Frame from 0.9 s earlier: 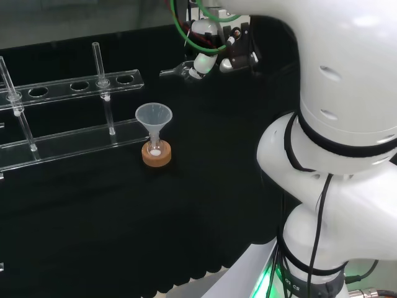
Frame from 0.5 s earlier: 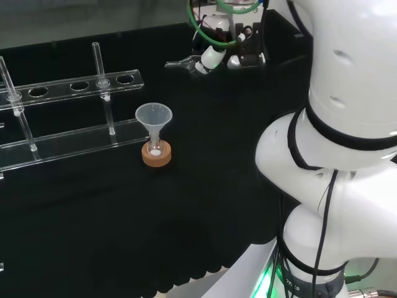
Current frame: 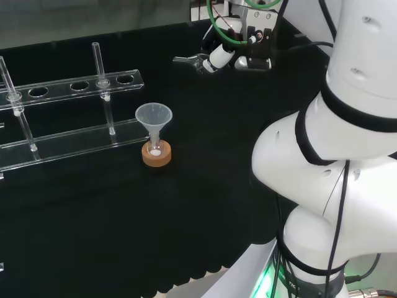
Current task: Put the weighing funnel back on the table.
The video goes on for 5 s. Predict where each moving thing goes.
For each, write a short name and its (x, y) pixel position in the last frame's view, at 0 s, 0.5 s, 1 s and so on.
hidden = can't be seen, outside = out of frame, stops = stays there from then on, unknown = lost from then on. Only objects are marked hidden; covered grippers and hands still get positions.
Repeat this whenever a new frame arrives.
glass weighing funnel: (193, 62) (195, 60) (202, 74) (207, 83) (208, 91) (209, 99) (210, 105) (209, 106) (207, 108) stops
robot's hand: (207, 66) (209, 66) (215, 80) (221, 88) (221, 96) (223, 104) (222, 110) (219, 113) (219, 113) (217, 112) (214, 112)

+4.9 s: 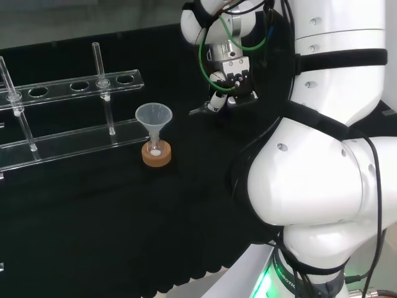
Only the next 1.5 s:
robot's hand: (215, 112) (213, 110) (211, 97) (212, 81)

